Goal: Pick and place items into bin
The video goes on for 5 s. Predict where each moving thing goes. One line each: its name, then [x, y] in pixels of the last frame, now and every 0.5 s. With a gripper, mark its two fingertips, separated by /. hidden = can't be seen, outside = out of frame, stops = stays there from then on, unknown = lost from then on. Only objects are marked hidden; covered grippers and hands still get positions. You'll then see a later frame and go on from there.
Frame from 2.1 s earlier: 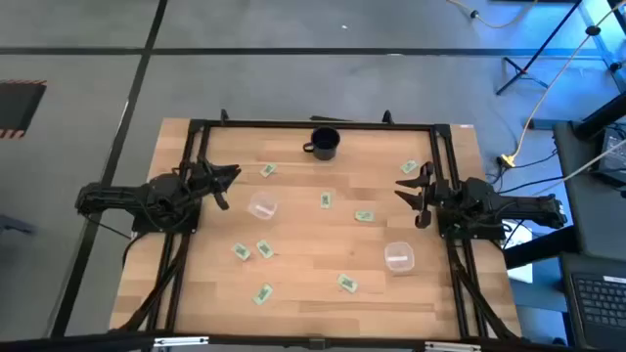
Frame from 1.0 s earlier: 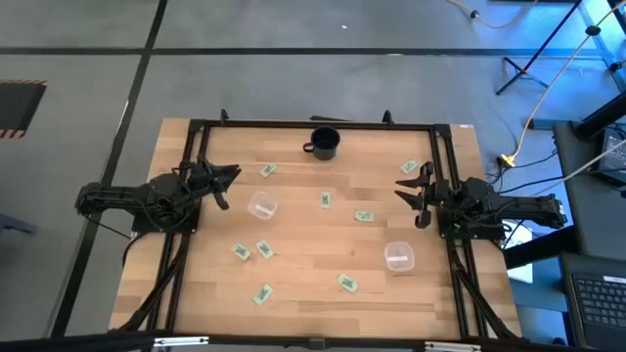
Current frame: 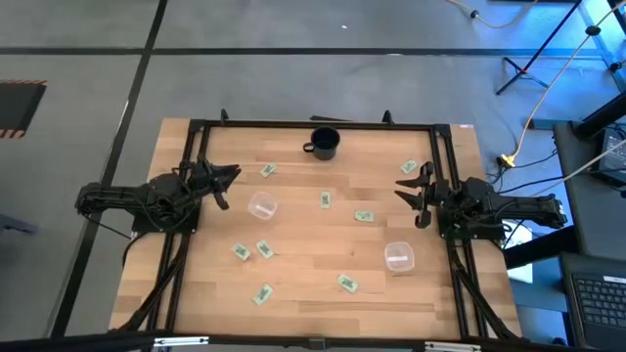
robot's right gripper: [394, 192]/[395, 183] [394, 192]/[395, 183] [394, 192]/[395, 183] [397, 189]/[398, 180] [396, 190]/[397, 181] [390, 194]/[391, 186] [373, 207]/[373, 199] [370, 220]/[370, 213] stops

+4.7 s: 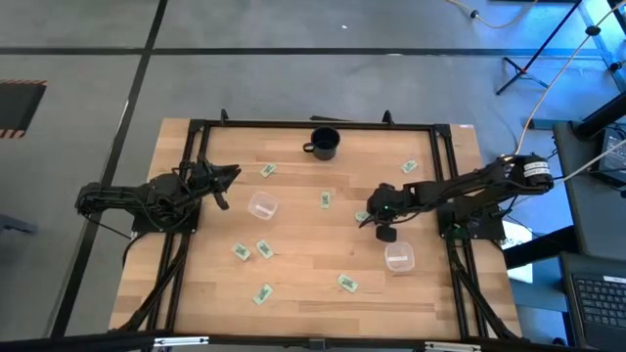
robot's right gripper: [371, 219]/[371, 216] [369, 214]/[369, 212] [371, 223]/[371, 222] [371, 225]/[371, 224] [371, 226]/[372, 223] [366, 227]/[366, 216] [367, 225]/[368, 215] [367, 223]/[368, 217] [360, 218]/[361, 214] [381, 232]/[381, 231] [412, 257]/[412, 256]

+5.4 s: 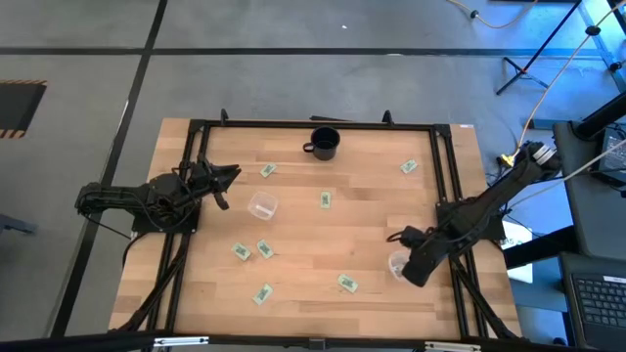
robot's right gripper: [411, 266]/[411, 265] [410, 266]/[411, 265] [405, 255]/[409, 250] [402, 199]/[407, 195] [392, 167]/[398, 164] [392, 162]/[398, 158] [393, 160]/[402, 155] [389, 160]/[404, 152] [394, 157]/[409, 154] [403, 160]/[418, 159] [399, 163]/[414, 164]

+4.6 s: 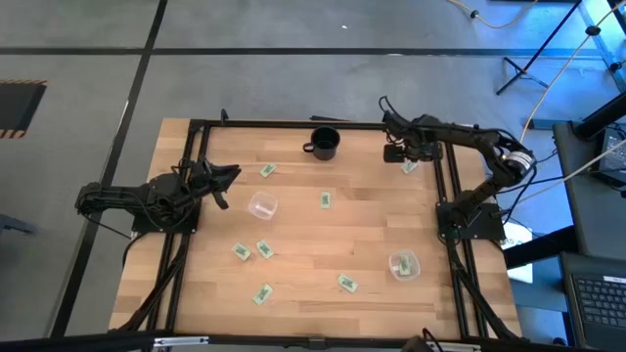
robot's right gripper: [404, 160]/[419, 159] [401, 165]/[415, 166] [399, 168]/[413, 169] [399, 167]/[410, 169] [400, 169]/[406, 169] [399, 168]/[405, 168] [398, 168]/[404, 168] [399, 169]/[403, 169] [399, 169]/[401, 169] [395, 180]/[396, 180] [397, 230]/[397, 230]

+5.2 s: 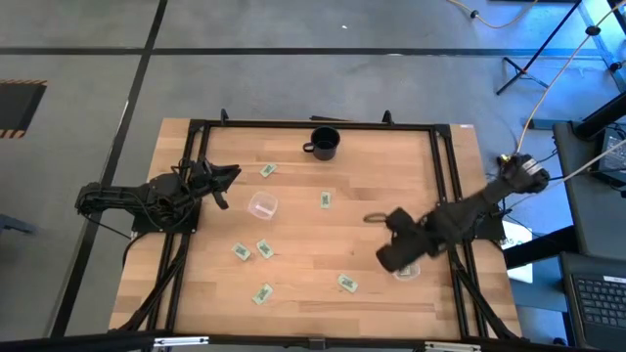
robot's right gripper: [397, 246]/[398, 246] [408, 267]/[408, 266] [406, 268]/[406, 268] [407, 268]/[407, 268] [408, 268]/[410, 266] [411, 258]/[417, 254] [384, 234]/[389, 228] [365, 220]/[367, 213] [364, 221]/[364, 213] [360, 220]/[360, 212] [359, 224]/[359, 208]

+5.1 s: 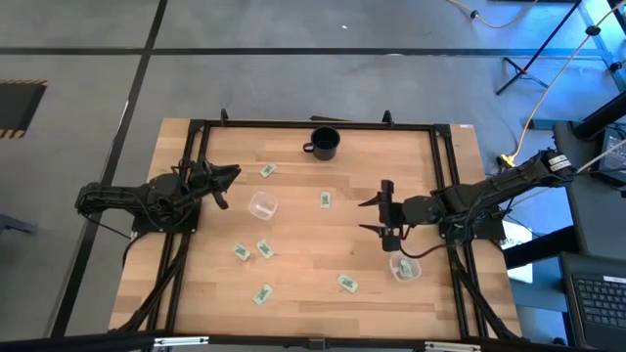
robot's right gripper: [359, 226]/[358, 207] [358, 231]/[356, 208] [349, 270]/[343, 247] [343, 292]/[344, 271] [346, 294]/[350, 273] [351, 292]/[355, 276] [353, 289]/[355, 279] [353, 287]/[355, 280] [357, 281]/[357, 278] [384, 273]/[385, 270] [414, 257]/[416, 255]

